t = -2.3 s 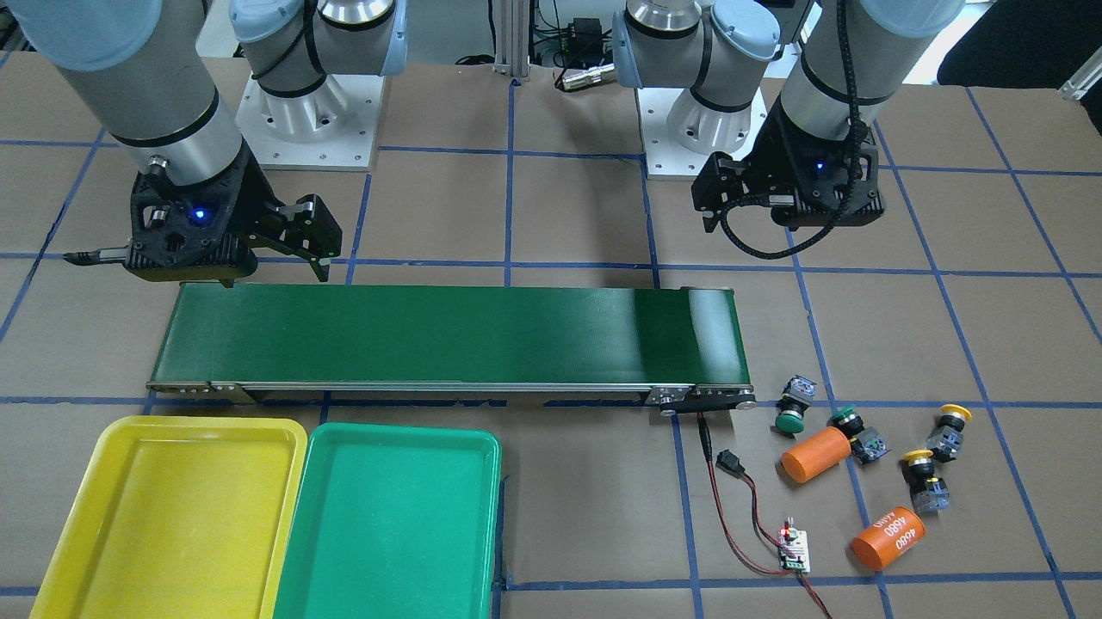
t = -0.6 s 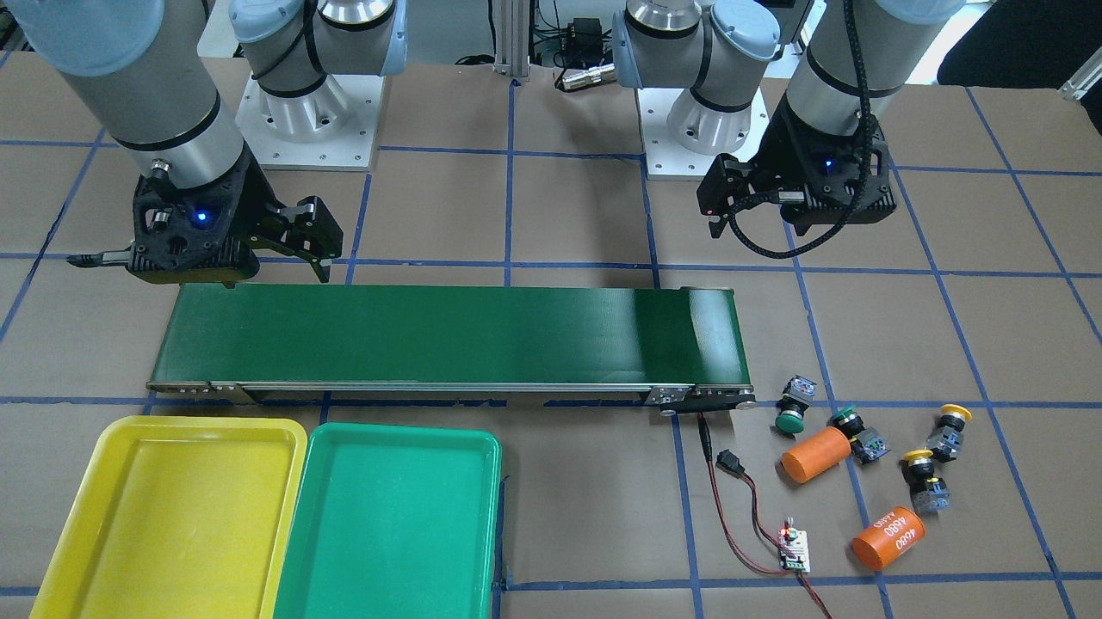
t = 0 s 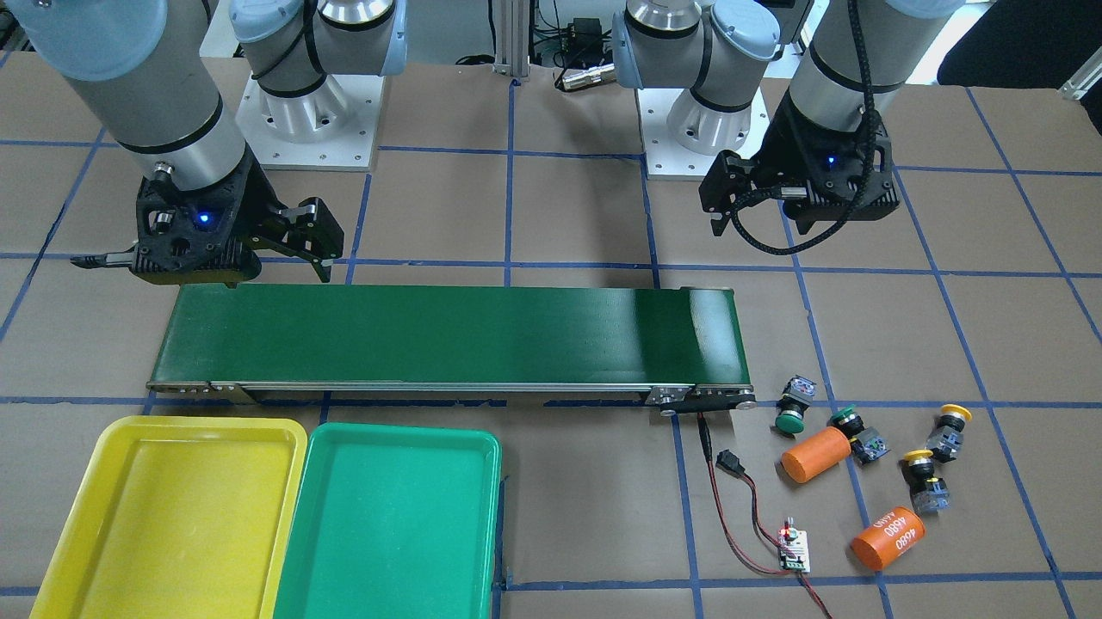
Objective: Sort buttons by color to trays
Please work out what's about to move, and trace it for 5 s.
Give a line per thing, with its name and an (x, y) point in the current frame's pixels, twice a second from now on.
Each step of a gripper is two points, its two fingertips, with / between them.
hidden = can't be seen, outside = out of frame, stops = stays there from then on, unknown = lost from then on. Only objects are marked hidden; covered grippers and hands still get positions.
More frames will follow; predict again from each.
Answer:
robot's left gripper: (794, 230)/(717, 231) (819, 239)/(743, 244) (885, 311)/(816, 326) (913, 430)/(852, 451) (927, 505)/(868, 529) (916, 522)/(860, 547) stops

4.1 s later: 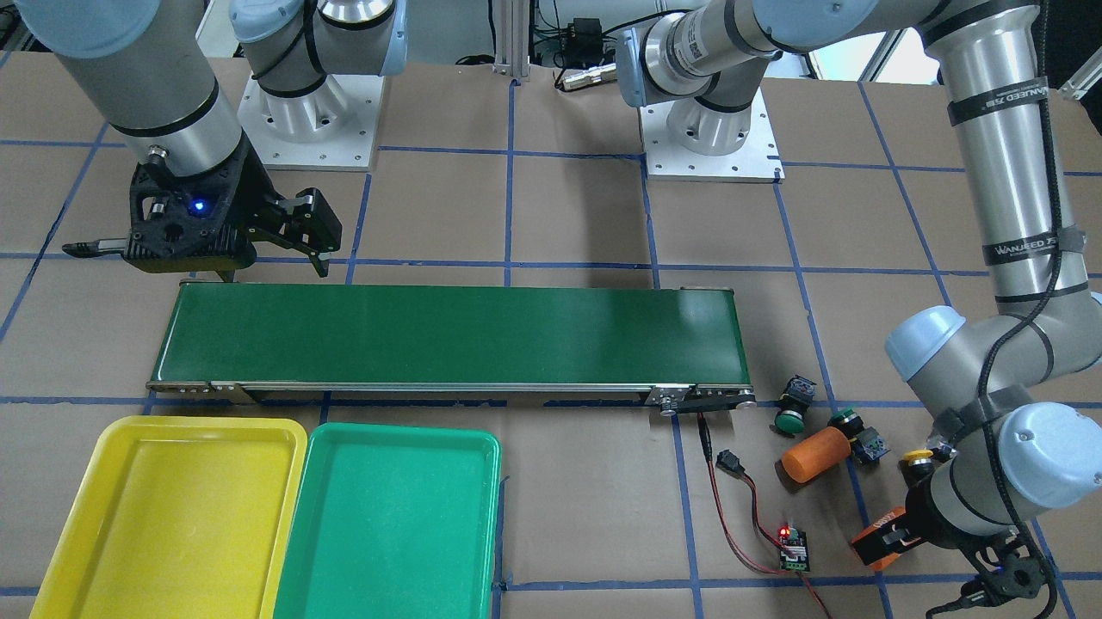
orange cylinder marked 4680: (887, 538) (889, 537) (892, 536) (892, 533) (884, 521) (875, 510) (803, 425) (737, 349) (718, 335) (709, 332) (702, 333)
robot's left gripper: (920, 528)/(864, 553) (923, 526)/(866, 552) (926, 524)/(870, 550) (927, 521)/(873, 548) (918, 523)/(867, 548) (908, 507)/(848, 523) (809, 411)/(746, 411) (762, 348)/(703, 344) (745, 332)/(688, 327) (739, 332)/(682, 326) (749, 326)/(687, 319)

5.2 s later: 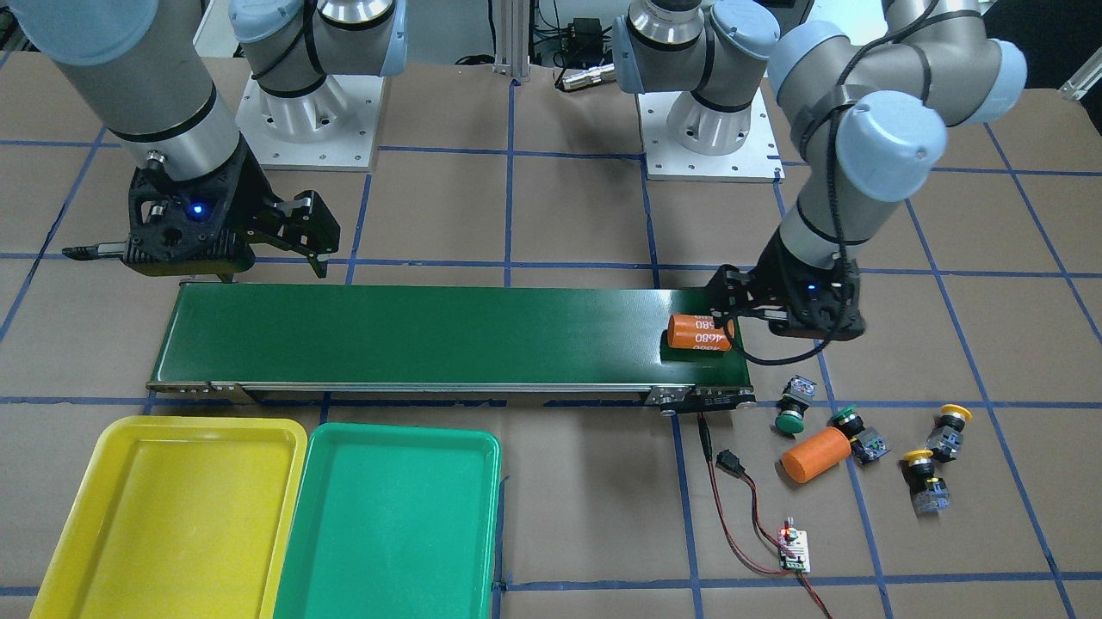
orange cylinder marked 4680: (699, 334) (688, 333) (676, 332) (664, 332) (653, 332) (642, 332) (630, 332) (619, 332) (607, 330) (595, 330) (584, 330)
plain orange cylinder: (814, 454) (814, 454) (814, 454) (814, 454) (814, 454) (814, 454) (814, 447) (805, 426) (759, 357) (737, 346) (715, 336)
robot's left gripper: (780, 328)/(714, 323) (874, 385)/(806, 392) (867, 441)/(812, 463) (847, 444)/(795, 468) (850, 443)/(798, 468) (846, 443)/(795, 467) (837, 448)/(789, 470) (845, 426)/(792, 442) (784, 355)/(721, 357) (737, 328)/(678, 321) (730, 329)/(673, 322)

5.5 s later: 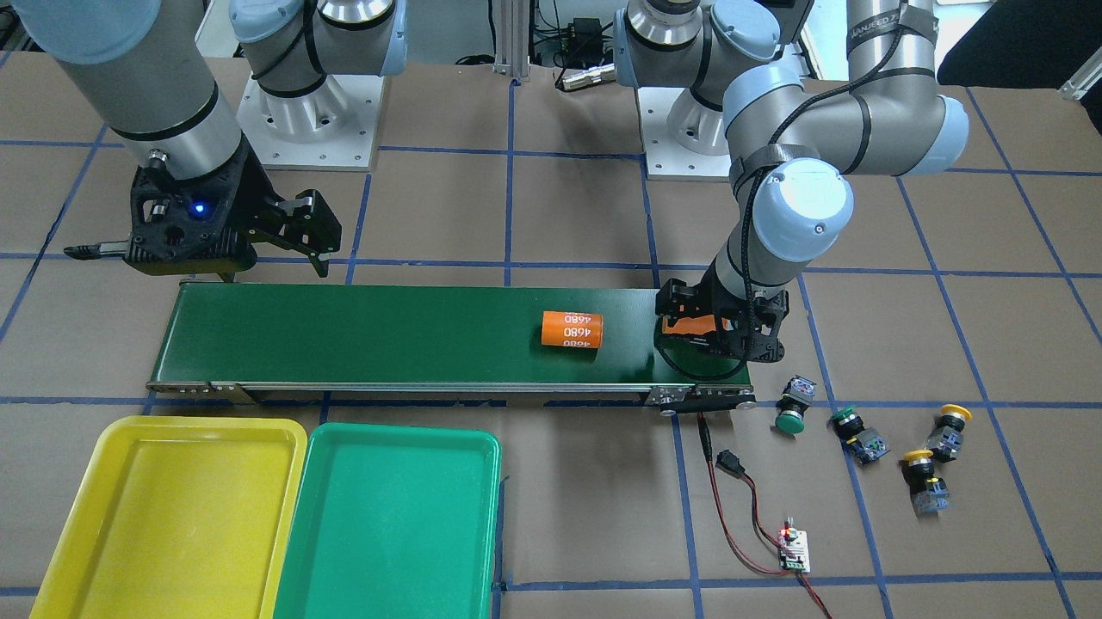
orange cylinder marked 4680: (572, 330) (560, 329) (549, 328) (537, 328) (525, 328) (513, 328) (501, 328) (490, 328) (478, 328) (466, 328) (453, 328)
plain orange cylinder: (692, 325) (682, 332) (671, 339) (660, 337) (648, 336) (637, 335) (626, 335) (615, 335) (603, 335) (591, 335) (579, 334)
green push button: (794, 404) (794, 404) (794, 404) (794, 404) (794, 404) (800, 405) (809, 406) (818, 407) (787, 389) (735, 359) (716, 345)
robot's left gripper: (735, 328)/(672, 321) (784, 343)/(718, 337) (849, 391)/(784, 374) (848, 419)/(788, 398) (830, 419)/(785, 401) (818, 414)/(773, 396) (807, 415)/(774, 402) (821, 418)/(794, 408) (825, 391)/(796, 386) (751, 361)/(722, 358) (725, 343)/(697, 340)

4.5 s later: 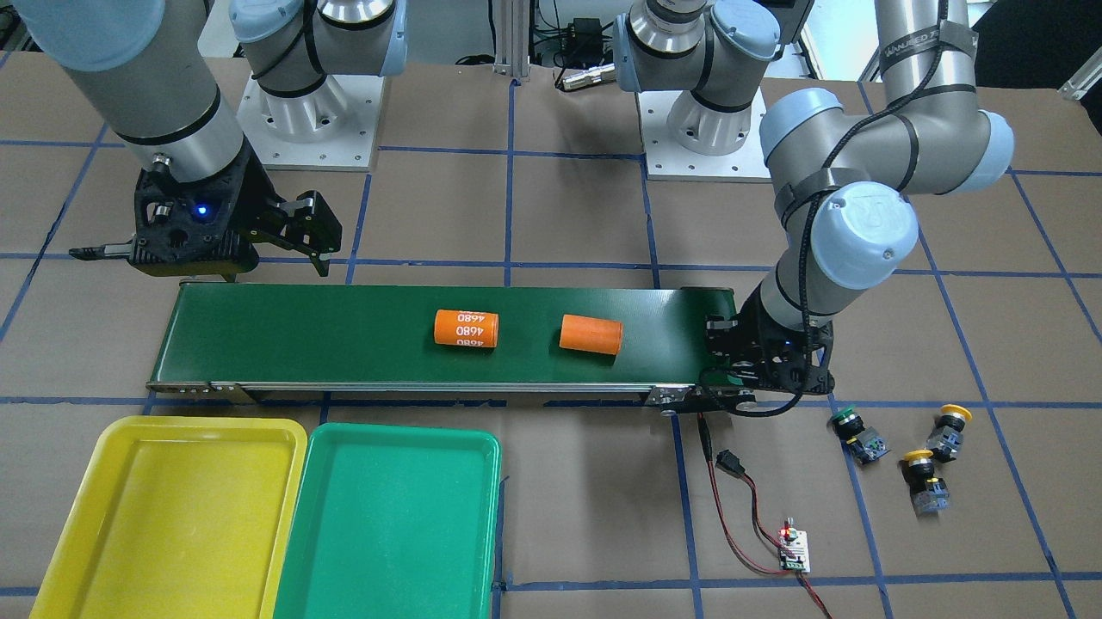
orange cylinder marked 4680: (465, 328) (453, 328) (441, 328) (428, 327) (417, 326) (406, 325) (395, 325) (383, 325) (369, 325) (357, 325) (345, 324)
plain orange cylinder: (591, 335) (578, 334) (567, 332) (555, 328) (544, 327) (533, 327) (521, 327) (509, 327) (497, 327) (485, 327) (472, 327)
green push button: (732, 358) (715, 344) (700, 335) (692, 335) (682, 335) (672, 335) (660, 335) (649, 335) (638, 335) (624, 335) (613, 335)
green push button: (857, 435) (857, 435) (857, 435) (857, 435) (857, 435) (857, 435) (857, 435) (857, 435) (855, 435) (839, 411) (777, 372)
robot's left gripper: (748, 359)/(719, 357) (724, 342)/(697, 339) (729, 340)/(691, 335) (774, 345)/(709, 339) (877, 373)/(812, 376) (895, 411)/(835, 421) (881, 423)/(826, 436) (865, 433)/(819, 443) (855, 435)/(828, 440) (842, 411)/(812, 413) (770, 367)/(739, 363)

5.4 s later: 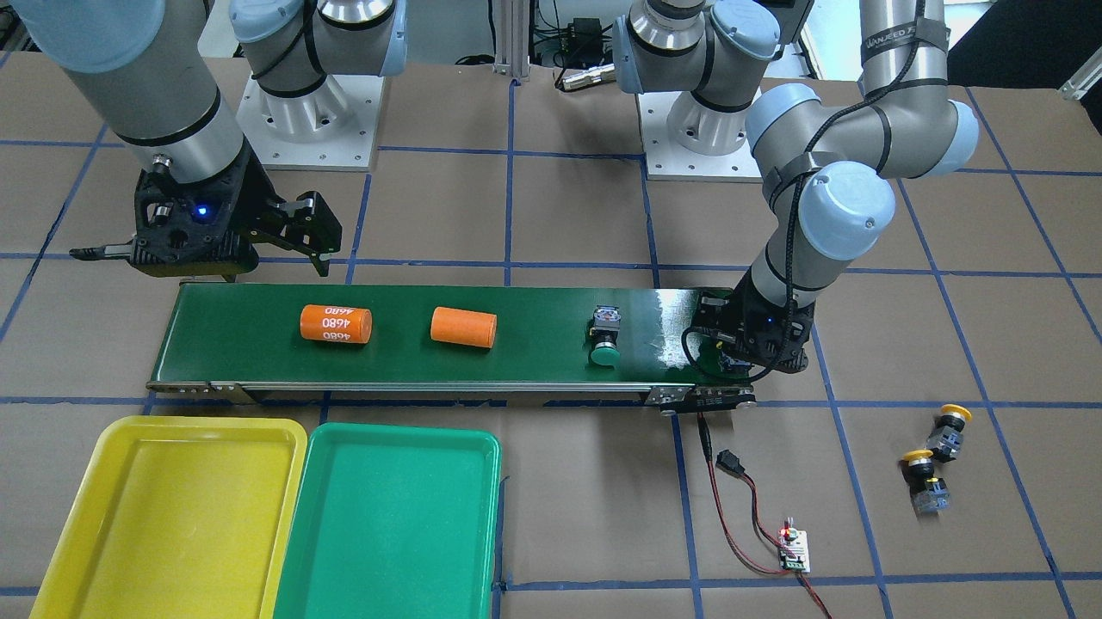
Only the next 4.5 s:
orange cylinder marked 4680: (336, 323) (324, 323) (310, 323) (296, 323) (283, 323) (270, 323) (256, 322) (242, 322) (227, 322) (213, 322)
plain orange cylinder: (463, 327) (451, 327) (438, 327) (425, 327) (412, 326) (399, 325) (386, 325) (373, 325) (360, 325) (346, 325)
green push button: (604, 335) (593, 335) (581, 335) (568, 335) (555, 335) (542, 335) (528, 335) (516, 335) (503, 335) (490, 335)
green push button: (728, 342) (716, 341) (704, 340) (690, 340) (678, 340) (666, 340) (654, 340) (641, 340) (629, 340) (616, 340)
yellow push button: (925, 481) (925, 481) (925, 481) (925, 481) (925, 481) (925, 481) (922, 481) (917, 476) (885, 443) (809, 369)
robot's left gripper: (740, 352)/(711, 344) (727, 346)/(698, 335) (747, 346)/(688, 324) (859, 372)/(790, 360) (950, 439)/(881, 435) (970, 478)/(905, 477) (953, 482)/(893, 482) (925, 484)/(896, 484) (910, 453)/(887, 452) (819, 375)/(796, 373)

